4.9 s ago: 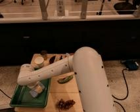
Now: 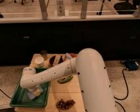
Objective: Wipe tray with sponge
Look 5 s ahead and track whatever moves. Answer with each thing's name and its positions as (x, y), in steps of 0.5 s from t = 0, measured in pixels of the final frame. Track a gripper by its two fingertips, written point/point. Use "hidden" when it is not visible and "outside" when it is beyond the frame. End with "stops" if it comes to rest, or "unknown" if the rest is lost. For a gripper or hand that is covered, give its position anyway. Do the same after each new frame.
blue-gray sponge: (35, 92) (36, 92) (36, 89) (31, 87) (30, 93) (35, 92) (37, 84) (30, 86) (31, 92) (40, 89) (39, 85)
robot's right gripper: (34, 92)/(34, 91) (35, 92)/(34, 91) (37, 87)/(37, 86) (31, 85)/(30, 85) (28, 93)/(28, 92) (35, 92)/(34, 91) (37, 82)/(37, 82) (29, 85)/(28, 84) (29, 92)/(28, 92) (40, 89)/(39, 88) (40, 84)/(39, 83)

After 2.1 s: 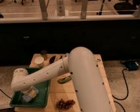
blue-gray sponge: (30, 95) (36, 91) (37, 82) (29, 88) (32, 93) (42, 88) (38, 85) (30, 90) (35, 87) (41, 84) (40, 84)
robot's right gripper: (29, 94)/(29, 93) (36, 90)/(35, 89) (36, 82)/(36, 81) (28, 87)/(27, 86) (31, 93)/(31, 92) (41, 87)/(41, 86) (37, 84)/(37, 83) (29, 89)/(29, 88) (36, 91)/(35, 90) (40, 83)/(40, 83) (40, 82)/(39, 82)

